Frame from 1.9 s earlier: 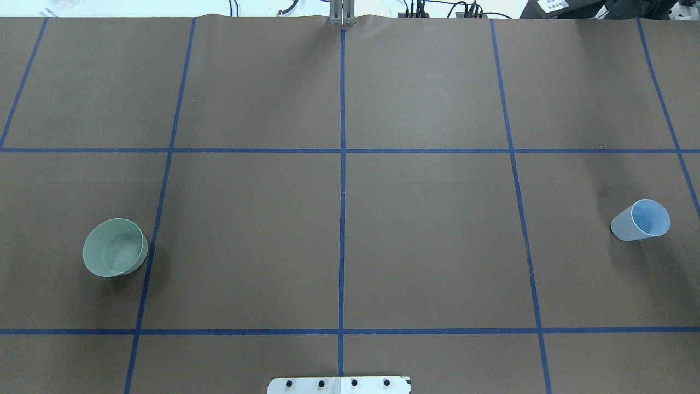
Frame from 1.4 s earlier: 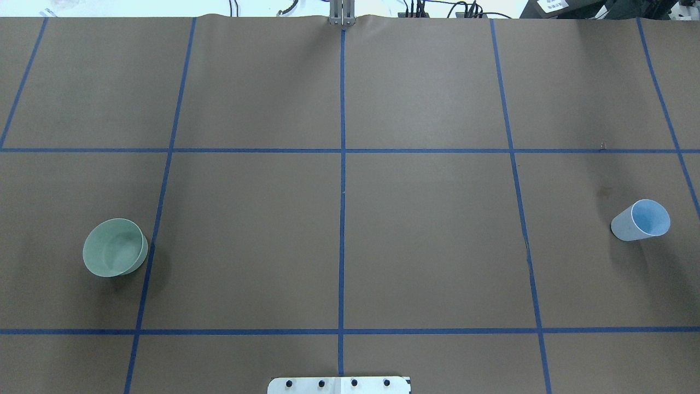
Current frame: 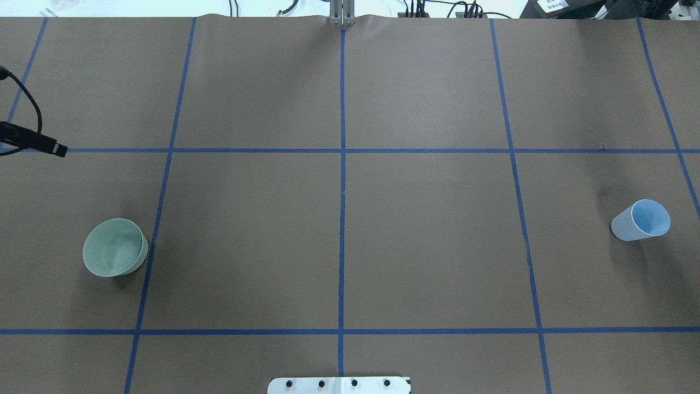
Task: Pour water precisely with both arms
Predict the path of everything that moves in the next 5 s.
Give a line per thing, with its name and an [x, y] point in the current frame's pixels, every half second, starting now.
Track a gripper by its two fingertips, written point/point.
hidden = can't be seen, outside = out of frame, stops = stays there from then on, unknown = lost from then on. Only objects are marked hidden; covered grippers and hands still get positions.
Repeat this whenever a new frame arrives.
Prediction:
pale green bowl: [115, 247] [115, 247] [115, 247] [116, 248] [129, 245] [171, 222] [247, 182] [312, 168] [334, 169] [344, 173] [346, 174]
robot's left gripper: [30, 144]/[65, 154] [56, 193]/[92, 206] [67, 225]/[102, 239] [87, 237]/[98, 242] [101, 246]/[102, 246] [144, 216]/[145, 216] [222, 172]/[223, 172] [286, 159]/[287, 159] [319, 167]/[320, 167] [318, 170]/[326, 170] [293, 147]/[332, 149]

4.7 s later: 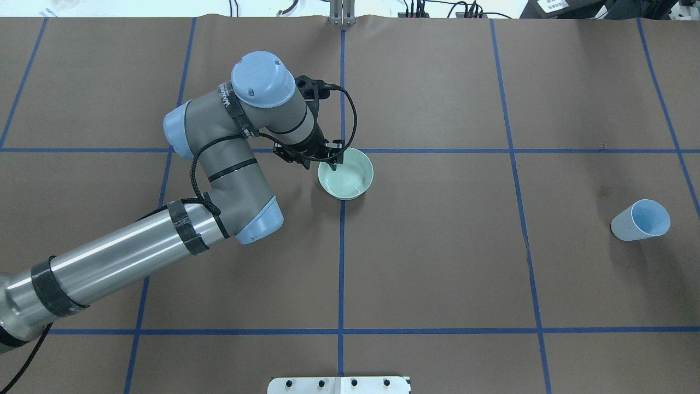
robot's left gripper: [310, 164]/[333, 166] [264, 131]/[307, 136] [128, 84]/[172, 98] outside/[33, 82] outside outside outside stops
robot's right gripper: outside outside [688, 111]/outside [654, 121]/outside [602, 153]/[656, 171] [594, 192]/[647, 212] [611, 216]/[662, 241] [598, 221]/[642, 247] [610, 219]/[650, 247] [624, 217]/[663, 246] [628, 206]/[664, 236]

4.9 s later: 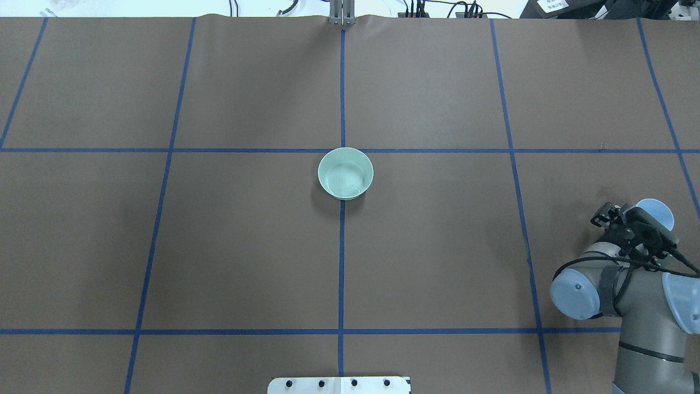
light blue cup: [645, 219] [650, 217] [658, 206] [666, 194] [657, 176] [625, 152] [591, 129] [553, 109] [518, 100] [488, 121] [456, 138]
robot's right gripper: [627, 209]/[664, 239] [636, 202]/[672, 232] [645, 203]/[676, 229] [656, 190]/[684, 212] [647, 165]/[677, 185] [619, 140]/[651, 156] [576, 124]/[610, 129] [535, 108]/[568, 102] [500, 106]/[529, 91] [467, 136]/[489, 114] [435, 153]/[451, 127]

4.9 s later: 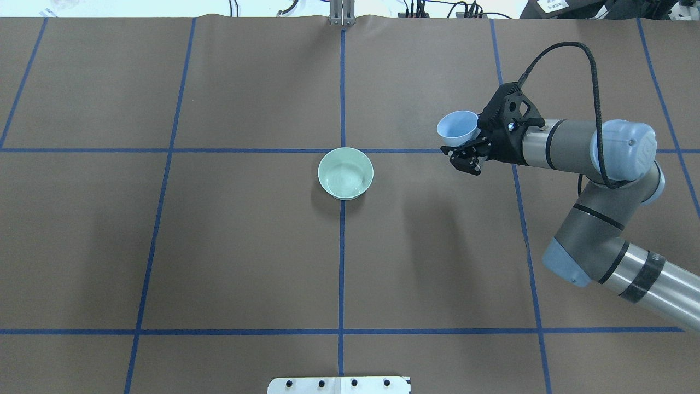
light blue cup: [464, 135] [436, 147] [409, 160] [388, 168] [381, 171] [377, 172] [375, 173] [373, 174] [368, 170] [363, 152] [371, 129]
robot's right gripper: [444, 149]/[461, 124] [416, 165]/[430, 139] [391, 176]/[405, 150] [374, 182]/[389, 156] [368, 185]/[383, 158] [365, 186]/[380, 160] [362, 187]/[378, 160] [361, 188]/[377, 162] [356, 182]/[373, 156] [347, 165]/[370, 143] [350, 133]/[379, 117]

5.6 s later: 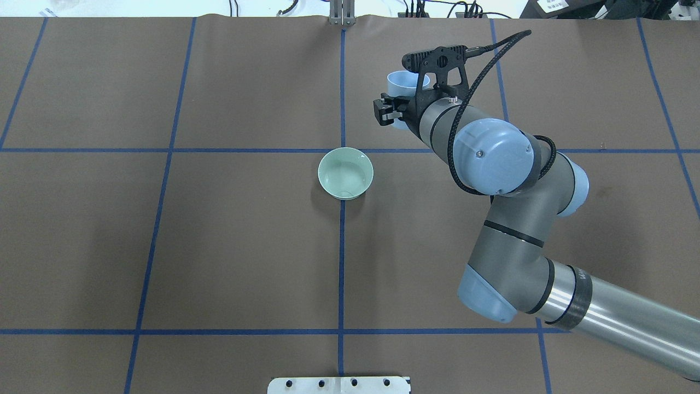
light blue cup: [407, 99] [467, 102] [527, 108] [587, 137] [604, 159] [608, 169] [605, 172] stops
robot's right gripper: [387, 98]/[421, 92] [437, 89]/[471, 91] [509, 103]/[542, 111] [569, 130]/[602, 140] [593, 155]/[625, 164] [595, 160]/[627, 169] [586, 159]/[627, 171] [581, 164]/[622, 176] [578, 177]/[619, 188] [580, 187]/[622, 198] [590, 197]/[634, 207]

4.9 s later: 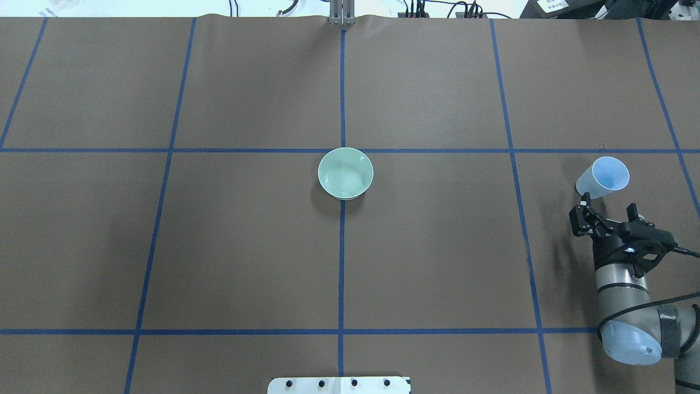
robot's left gripper: outside outside outside outside/[1, 68] [49, 59]/[94, 58] [165, 89]/[211, 89] [257, 135]/[302, 136] [283, 153]/[324, 149] [298, 166]/[334, 159] [311, 176]/[334, 172] [325, 176]/[325, 176]
robot's right gripper: [587, 195]/[630, 205] [588, 199]/[632, 209] [577, 198]/[623, 206] [589, 183]/[638, 188] [650, 147]/[699, 145] outside outside outside outside stops

